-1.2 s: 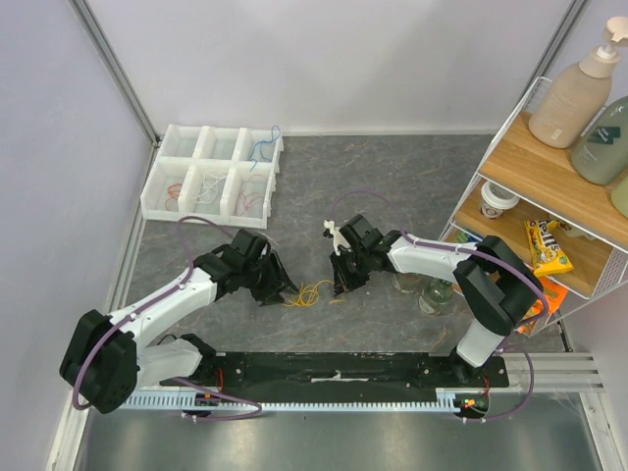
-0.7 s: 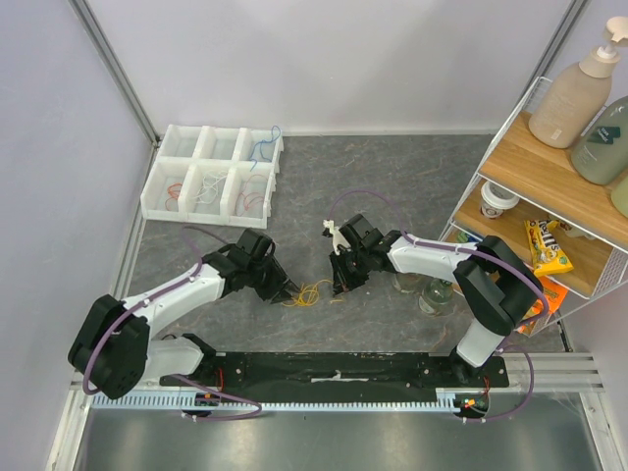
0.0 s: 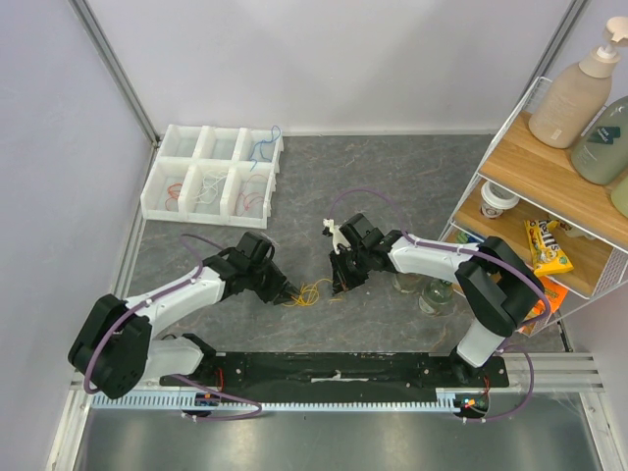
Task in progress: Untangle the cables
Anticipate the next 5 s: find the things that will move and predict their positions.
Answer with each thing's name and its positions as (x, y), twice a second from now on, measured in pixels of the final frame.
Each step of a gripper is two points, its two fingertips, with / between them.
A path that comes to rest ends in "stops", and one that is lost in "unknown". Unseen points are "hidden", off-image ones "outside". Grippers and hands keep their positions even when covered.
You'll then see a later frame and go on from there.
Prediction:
yellow cable: (309, 294) (306, 265) (263, 232) (204, 231) (226, 245) (283, 264) (301, 273) (297, 279) (294, 284) stops
robot's left gripper: (295, 297)/(299, 293) (289, 271)/(289, 271) (156, 175)/(156, 175) outside outside (283, 235)/(283, 235) (300, 276)/(300, 276) (281, 271)/(309, 269) (288, 265)/(316, 269) (299, 271)/(322, 283) (309, 278)/(318, 285)
robot's right gripper: (334, 293)/(334, 293) (337, 288)/(337, 288) (362, 269)/(362, 269) (369, 268)/(369, 268) (367, 264)/(367, 264) (338, 275)/(338, 275) (326, 273)/(326, 273) (324, 262)/(333, 259) (342, 244)/(359, 237) (353, 251)/(371, 244) (360, 248)/(378, 241)

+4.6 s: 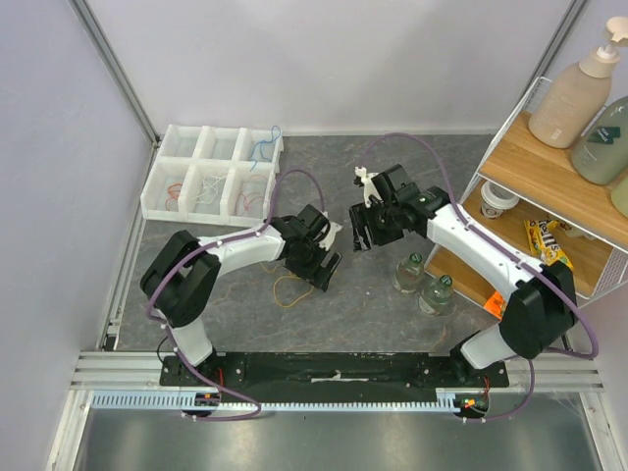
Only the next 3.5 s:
yellow cable: (294, 284) (300, 286) (297, 254) (239, 151) (223, 117) (224, 136) (222, 146) (222, 146)
robot's left gripper: (303, 276)/(325, 289) (312, 281)/(313, 281) (300, 250)/(300, 250) (232, 144)/(232, 144) (216, 110)/(216, 110) (229, 138)/(229, 138) (222, 149)/(223, 148) (212, 136)/(217, 128)
robot's right gripper: (355, 249)/(374, 242) (360, 249)/(378, 242) (361, 249)/(379, 242) (361, 240)/(379, 234) (356, 235)/(374, 228) (361, 229)/(379, 223) stops

